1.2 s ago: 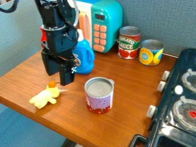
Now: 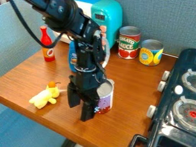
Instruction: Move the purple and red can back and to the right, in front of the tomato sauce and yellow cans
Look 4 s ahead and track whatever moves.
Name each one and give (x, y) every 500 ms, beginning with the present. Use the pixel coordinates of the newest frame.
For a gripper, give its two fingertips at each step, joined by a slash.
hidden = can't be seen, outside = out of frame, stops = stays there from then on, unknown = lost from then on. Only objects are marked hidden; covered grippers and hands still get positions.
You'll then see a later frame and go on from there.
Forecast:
purple and red can: (99, 95) (108, 88) (121, 78) (126, 75) stops
black robot gripper: (74, 106)/(87, 120) (87, 94)/(101, 106) (102, 80)/(117, 91) (100, 77)/(115, 86) (70, 74)/(83, 87) (38, 74)/(50, 86) (30, 71)/(43, 81) (28, 68)/(41, 77) (27, 65)/(40, 74)

